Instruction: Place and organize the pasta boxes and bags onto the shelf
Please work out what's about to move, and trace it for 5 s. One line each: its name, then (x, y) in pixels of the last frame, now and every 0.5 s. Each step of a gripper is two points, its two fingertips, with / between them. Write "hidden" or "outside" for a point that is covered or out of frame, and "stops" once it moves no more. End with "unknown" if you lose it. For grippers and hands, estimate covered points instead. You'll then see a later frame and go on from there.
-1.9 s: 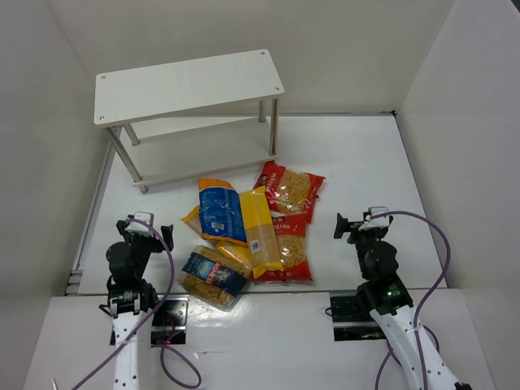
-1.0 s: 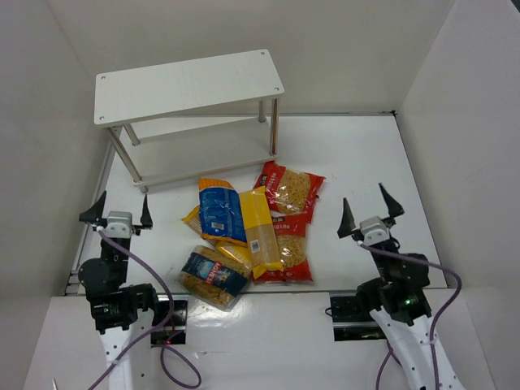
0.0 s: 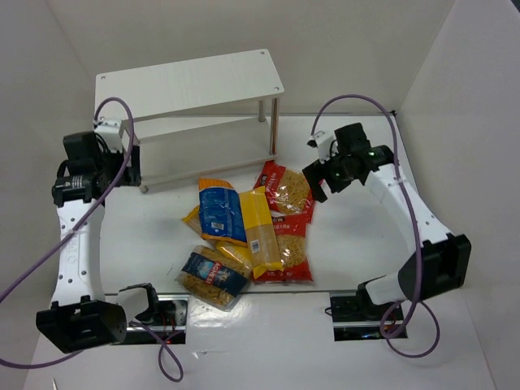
yellow spaghetti bag: (260, 232) (260, 232) (260, 232) (258, 233) (251, 237) (240, 240) (252, 230) (261, 224) (257, 227) (253, 230) (263, 212)
blue and orange pasta bag: (221, 212) (221, 212) (221, 212) (220, 212) (213, 216) (202, 221) stops
yellow spaghetti bag: (226, 241) (226, 241) (226, 241) (225, 241) (218, 245) (210, 250) stops
clear pasta bag with navy label: (214, 277) (214, 277) (214, 277) (214, 277) (207, 278) (201, 281) stops
red pasta bag: (283, 249) (283, 249) (283, 249) (282, 249) (276, 250) (272, 251) (285, 238) (298, 229) stops
robot's left gripper: (104, 171)/(137, 172) (102, 198)/(135, 196) (99, 196)/(134, 195) (99, 198)/(135, 196) (95, 200)/(131, 197) (92, 199)/(128, 196) stops
robot's right gripper: (313, 197)/(334, 183) (279, 212)/(298, 193) (264, 225)/(282, 207) (253, 238)/(269, 223) (244, 242)/(258, 230) (237, 240)/(245, 232) (247, 225)/(252, 220) (256, 221)/(270, 200) (251, 239)/(266, 220) (249, 242)/(261, 228) (256, 225)/(262, 217)

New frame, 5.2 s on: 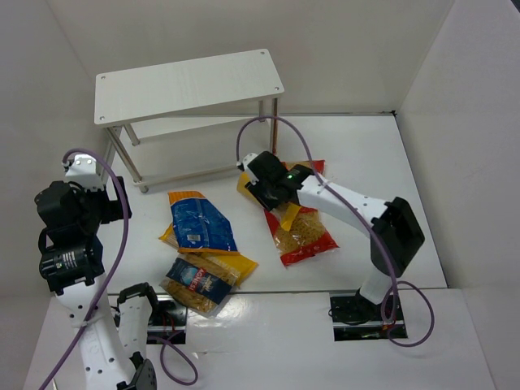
yellow spaghetti bag: (269, 201) (278, 189) (280, 176) (278, 162) (275, 159) (294, 165) (326, 169) (329, 144) (312, 109) (303, 90) (290, 79)
robot's left gripper: (89, 197)/(126, 194) (87, 197)/(125, 195) (83, 201)/(120, 197) (74, 203)/(112, 197) stops
robot's right gripper: (265, 204)/(272, 197) (276, 194)/(284, 188) (275, 180)/(283, 174) (273, 161)/(282, 156) (266, 160)/(274, 155) (290, 172)/(298, 165) (332, 171)/(342, 165) (328, 139)/(339, 135) (311, 109)/(323, 105) (298, 95)/(309, 92) (287, 81)/(297, 78)

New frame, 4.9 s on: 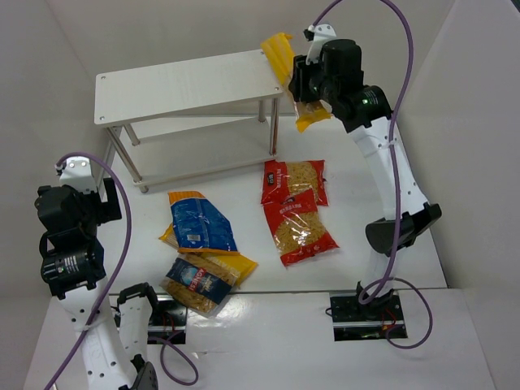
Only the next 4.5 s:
yellow spaghetti bag: (295, 82) (277, 70) (264, 74) (253, 72) (248, 69) (250, 73) stops
robot's left gripper: (70, 202)/(109, 196) (68, 203)/(108, 197) (68, 203)/(107, 197) (67, 203)/(106, 197) (67, 203)/(106, 197) (66, 203)/(106, 197) (67, 202)/(106, 196) (77, 201)/(116, 198) (93, 199)/(129, 197) (99, 201)/(133, 199)
robot's right gripper: (290, 86)/(300, 83) (270, 73)/(280, 71) (256, 77)/(267, 76) (246, 77)/(257, 75) (242, 73)/(253, 71) (234, 55)/(261, 52) (242, 53)/(274, 48) (291, 114)/(322, 104) (335, 189)/(362, 184) (348, 191)/(377, 189)

